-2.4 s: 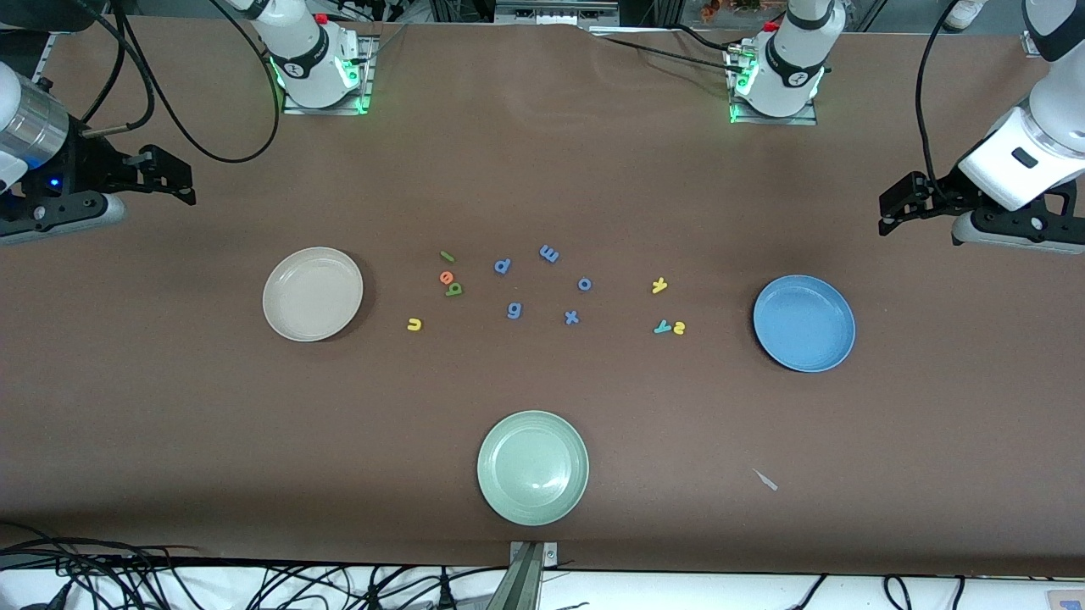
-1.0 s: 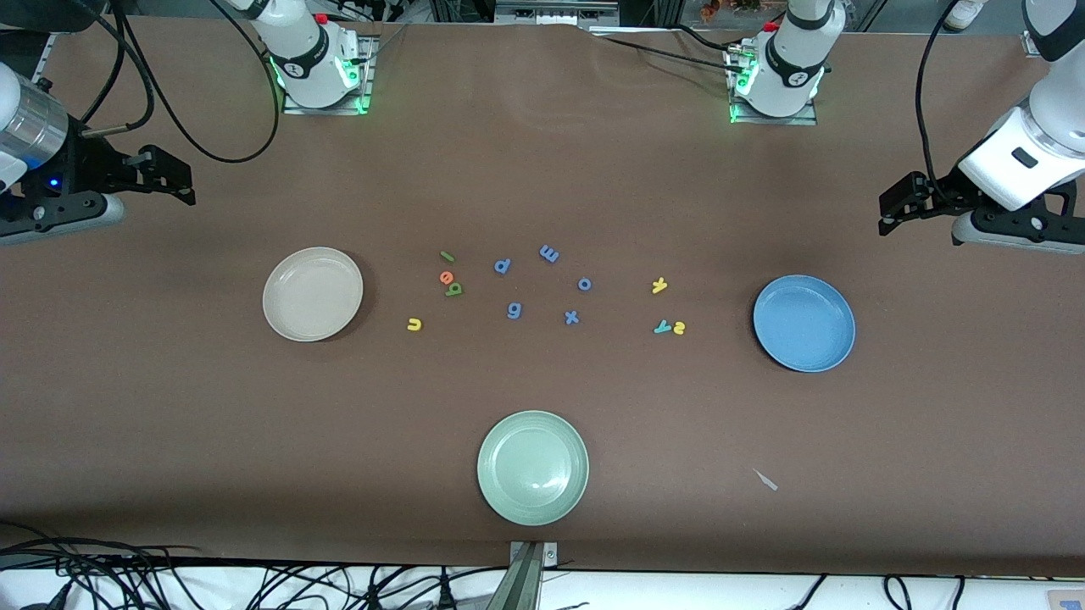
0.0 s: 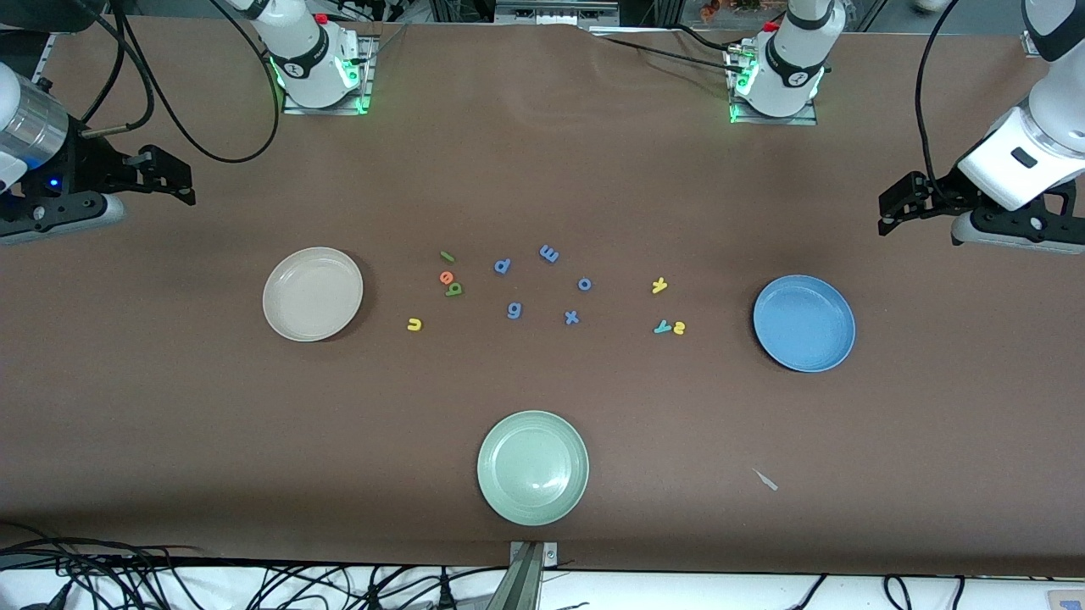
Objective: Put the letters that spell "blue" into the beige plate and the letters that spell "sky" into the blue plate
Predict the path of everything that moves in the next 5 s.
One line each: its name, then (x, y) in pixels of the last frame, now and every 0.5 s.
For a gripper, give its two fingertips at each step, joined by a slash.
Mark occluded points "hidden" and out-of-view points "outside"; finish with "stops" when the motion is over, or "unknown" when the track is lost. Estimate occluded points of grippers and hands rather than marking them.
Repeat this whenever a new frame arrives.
robot's left gripper: (882, 229)/(949, 238) (871, 224)/(939, 236) (872, 222)/(940, 233) (873, 216)/(942, 228) (875, 212)/(945, 224) (875, 212)/(944, 223) (875, 212)/(944, 223) (870, 216)/(937, 228) (803, 240)/(863, 257) (734, 261)/(786, 282) (694, 281)/(736, 311)

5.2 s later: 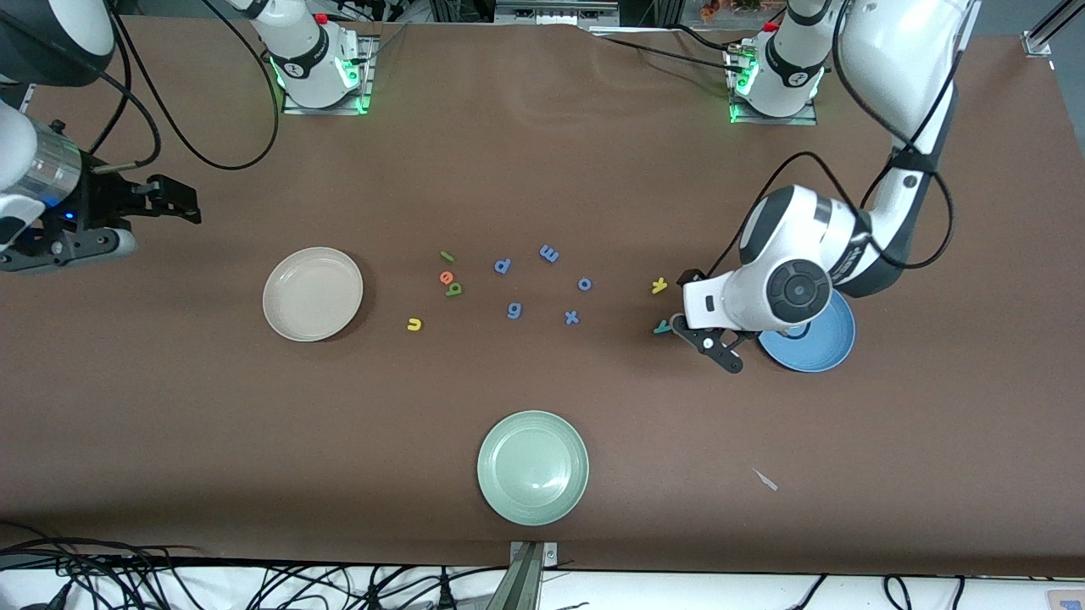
yellow letter u: (414, 324) (414, 324) hidden hidden hidden (414, 324) (409, 324) (386, 320) (320, 305) hidden (305, 286)
robot's left gripper: (690, 290)/(729, 320) (673, 296)/(707, 326) (670, 297)/(701, 323) (666, 307)/(694, 329) (674, 321)/(689, 333) (682, 329)/(690, 335) (756, 325)/(766, 331) (818, 339)/(827, 346) (793, 338)/(825, 360) (719, 321)/(755, 356) (655, 305)/(685, 339)
robot's right gripper: (133, 229)/(196, 217) (202, 271)/(261, 259) (316, 300)/(366, 295) (378, 316)/(423, 322) (395, 322)/(436, 330) (402, 319)/(437, 324) (411, 323)/(425, 325) (387, 319)/(399, 320) (302, 293)/(316, 293) (299, 275)/(329, 274) (386, 257)/(419, 263)

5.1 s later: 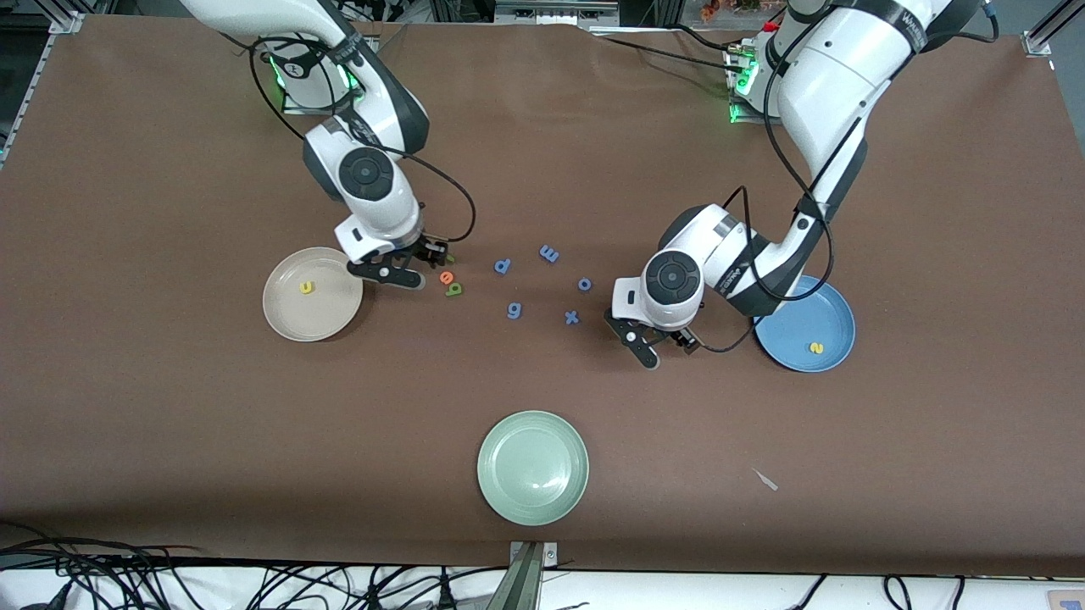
robot's left gripper: (651, 306)/(680, 339) (649, 313)/(672, 339) (662, 327)/(665, 331) (689, 337)/(693, 340) (790, 332)/(793, 336) (777, 308)/(796, 331) (692, 277)/(726, 310) (641, 264)/(666, 299) (651, 269)/(673, 303) (650, 270)/(666, 298) (661, 285)/(666, 294)
robot's right gripper: (399, 257)/(431, 264) (429, 253)/(461, 264) (430, 249)/(462, 259) (430, 248)/(461, 257) (436, 252)/(458, 258) (438, 253)/(455, 258) (423, 258)/(439, 263) (390, 262)/(408, 267) (428, 256)/(449, 262) (433, 255)/(454, 261) (442, 258)/(449, 260)

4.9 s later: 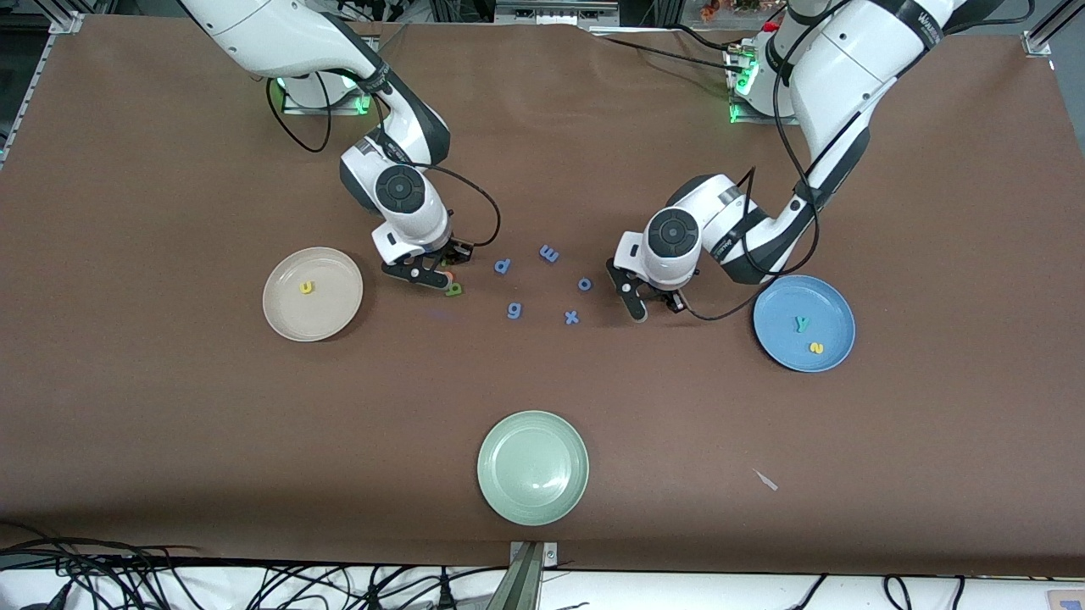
robot's left gripper: (659, 281)/(667, 296) (676, 294)/(681, 304) (764, 310)/(771, 321) (803, 300)/(818, 324) (812, 286)/(847, 329) (830, 258)/(876, 298) (858, 232)/(923, 261) (876, 253)/(946, 258) (875, 232)/(943, 232) stops
robot's right gripper: (440, 258)/(451, 261) (435, 259)/(440, 260) (367, 267)/(372, 267) (322, 276)/(337, 274) (381, 262)/(416, 266) (433, 264)/(465, 269) (430, 269)/(462, 272) (419, 277)/(451, 279) (426, 278)/(446, 280) (427, 279)/(440, 280) (377, 285)/(391, 284)

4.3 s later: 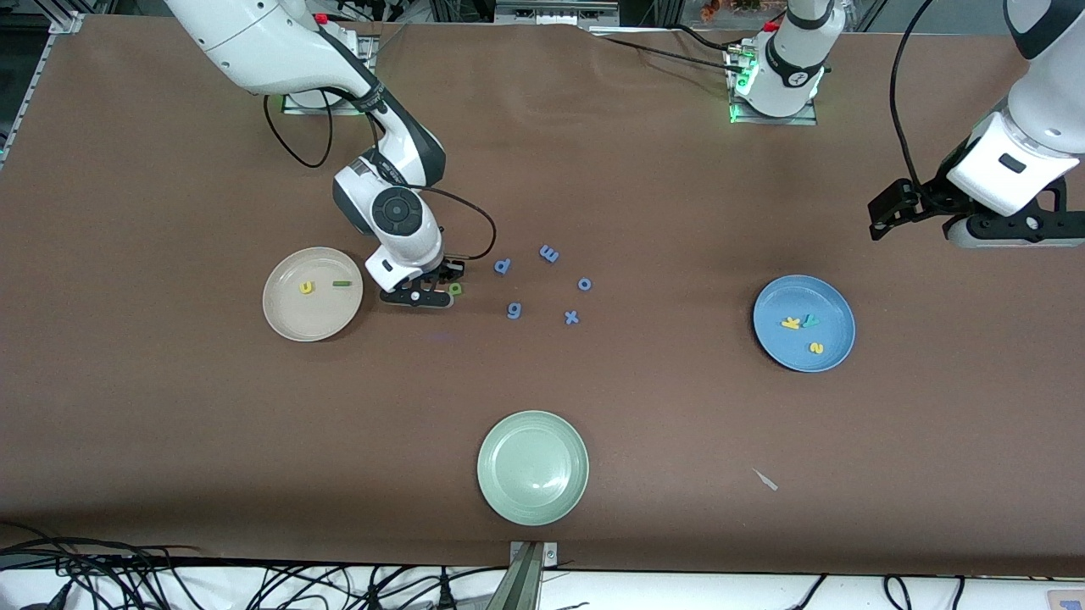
green letter b: (453, 290) (453, 290) (453, 290) (453, 290) (453, 290) hidden hidden hidden hidden hidden (319, 286)
robot's right gripper: (428, 279)/(441, 280) (405, 281)/(418, 281) (307, 290)/(322, 287) (306, 285)/(347, 278) (409, 274)/(450, 276) (431, 291)/(469, 292) (441, 288)/(471, 288) (449, 289)/(461, 289) (388, 294)/(401, 292) (295, 266)/(314, 262) (274, 264)/(324, 256)

